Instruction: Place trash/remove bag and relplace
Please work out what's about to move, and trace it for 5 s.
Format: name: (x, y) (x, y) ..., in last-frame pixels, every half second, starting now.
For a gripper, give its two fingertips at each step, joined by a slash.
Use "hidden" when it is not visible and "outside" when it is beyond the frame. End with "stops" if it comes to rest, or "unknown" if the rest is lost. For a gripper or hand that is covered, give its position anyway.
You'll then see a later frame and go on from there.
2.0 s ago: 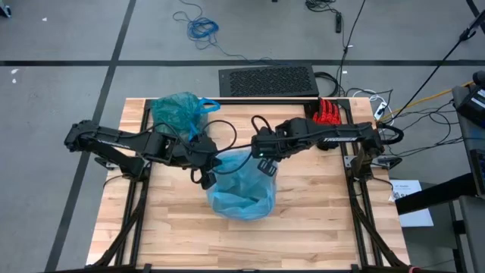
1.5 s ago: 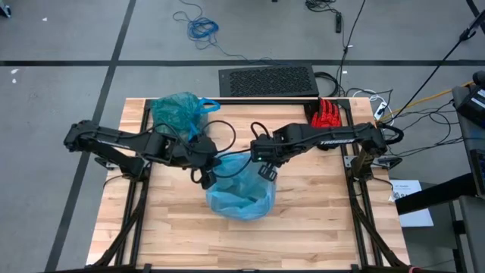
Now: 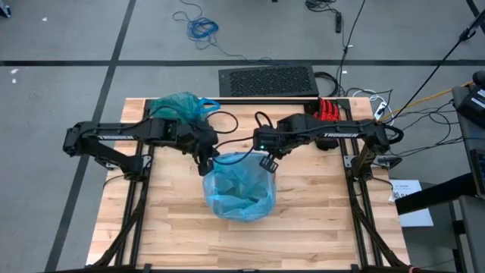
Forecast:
robot's left gripper: (219, 155)/(219, 155) (220, 152)/(220, 152) (221, 158)/(221, 158) (218, 155)/(218, 155) (206, 152)/(206, 152) (213, 157)/(213, 157) (217, 155)/(217, 155) stops
robot's right gripper: (274, 150)/(274, 150) (274, 150)/(274, 150) (274, 150)/(274, 150) (274, 149)/(274, 149) (275, 147)/(275, 147) (275, 147)/(275, 147) (271, 150)/(271, 150) (275, 146)/(275, 146) (264, 162)/(264, 162) (270, 159)/(270, 159) (265, 164)/(265, 164)

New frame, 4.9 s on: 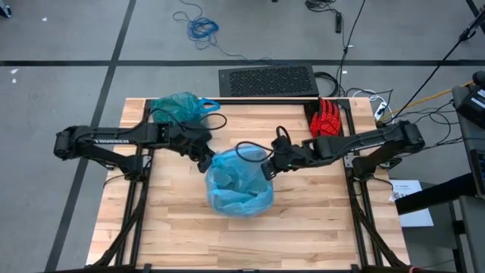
robot's left gripper: (218, 157)/(218, 157) (220, 157)/(220, 157) (220, 160)/(220, 160) (216, 151)/(216, 151) (204, 163)/(204, 163) (211, 189)/(211, 189) (217, 195)/(217, 195) (218, 193)/(218, 193) stops
robot's right gripper: (266, 164)/(266, 164) (270, 166)/(270, 166) (275, 170)/(275, 170) (281, 162)/(281, 162) (272, 176)/(272, 176) (272, 180)/(272, 180) (271, 185)/(271, 185) (279, 190)/(279, 190) (269, 194)/(269, 194) (267, 194)/(267, 194) (276, 210)/(276, 210)

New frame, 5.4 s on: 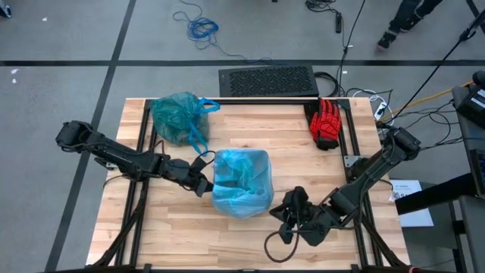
robot's left gripper: (219, 190)/(219, 190) (219, 190)/(219, 190) (218, 190)/(218, 190) (218, 190)/(218, 190) (218, 190)/(218, 190) (218, 190)/(218, 190) (219, 190)/(219, 190) (216, 187)/(216, 187) (215, 188)/(215, 188) (212, 187)/(212, 187) (205, 169)/(205, 169)
robot's right gripper: (270, 212)/(270, 212) (265, 208)/(265, 208) (260, 208)/(260, 208) (267, 217)/(267, 217) (272, 205)/(272, 205) (276, 195)/(276, 195) (265, 193)/(265, 193) (268, 194)/(268, 194) (273, 184)/(273, 184) stops

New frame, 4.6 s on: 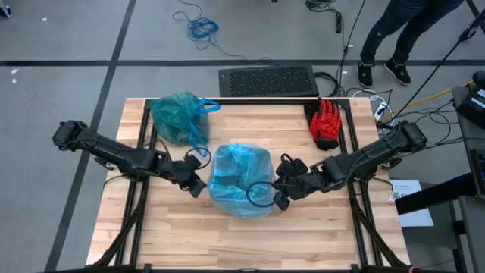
light blue trash bag: (241, 180) (241, 180) (240, 180) (240, 179) (240, 179) (247, 181) (253, 183) (259, 184) stops
small trash bin: (241, 180) (241, 180) (240, 180) (240, 180) (241, 180) (247, 181) (253, 182) (259, 184) stops
robot's left gripper: (207, 187)/(207, 187) (206, 166)/(206, 166) (210, 169)/(210, 169) (217, 168)/(217, 168) (216, 169)/(216, 169) (216, 167)/(216, 167) (231, 167)/(231, 167) (234, 156)/(234, 156) (219, 147)/(219, 147) (211, 148)/(211, 148) (208, 148)/(208, 148)
robot's right gripper: (272, 185)/(272, 185) (272, 185)/(272, 185) (265, 177)/(265, 177) (262, 178)/(262, 178) (270, 182)/(270, 182) (276, 154)/(276, 154) (267, 157)/(267, 157) (264, 178)/(264, 178) (256, 183)/(256, 183) stops

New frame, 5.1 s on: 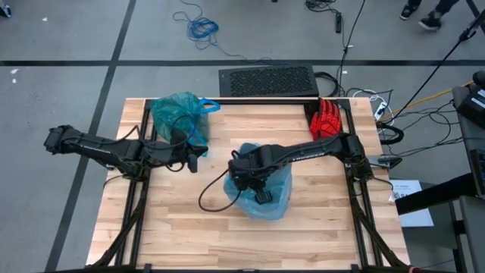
light blue trash bag: (259, 182) (257, 179) (254, 172) (252, 172) (251, 168) (248, 168) (246, 167) (245, 166) (244, 165) (252, 165) (250, 163)
small trash bin: (259, 182) (257, 179) (254, 173) (252, 172) (251, 169) (248, 168) (247, 168) (246, 167) (246, 166) (252, 165) (250, 164)
robot's left gripper: (208, 148)/(208, 148) (208, 149)/(208, 149) (208, 149)/(208, 149) (206, 150)/(206, 150) (206, 151)/(206, 151) (205, 151)/(205, 151) (205, 152)/(205, 152) (203, 153)/(203, 153) (194, 155)/(194, 155) stops
robot's right gripper: (252, 185)/(252, 185) (251, 186)/(251, 186) (249, 181)/(249, 181) (242, 174)/(242, 174) (246, 176)/(246, 176) (240, 173)/(240, 173) (234, 167)/(234, 167) (233, 164)/(233, 164) (229, 166)/(229, 166) (235, 164)/(235, 164) (245, 164)/(245, 164)

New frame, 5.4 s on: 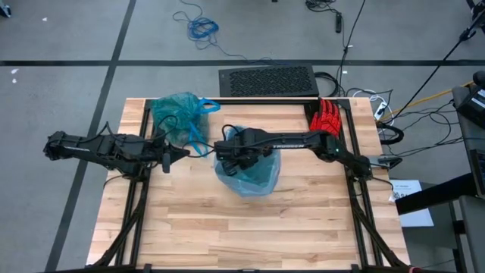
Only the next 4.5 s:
light blue trash bag: (248, 162) (245, 158) (242, 156) (241, 154) (240, 153) (241, 156) (243, 159) stops
robot's left gripper: (191, 153)/(191, 153) (191, 153)/(191, 153) (191, 153)/(191, 153) (191, 153)/(191, 153) (191, 153)/(191, 153) (191, 153)/(191, 153) (190, 154)/(190, 154) (189, 155)/(189, 155) (193, 162)/(193, 162) (212, 167)/(212, 167)

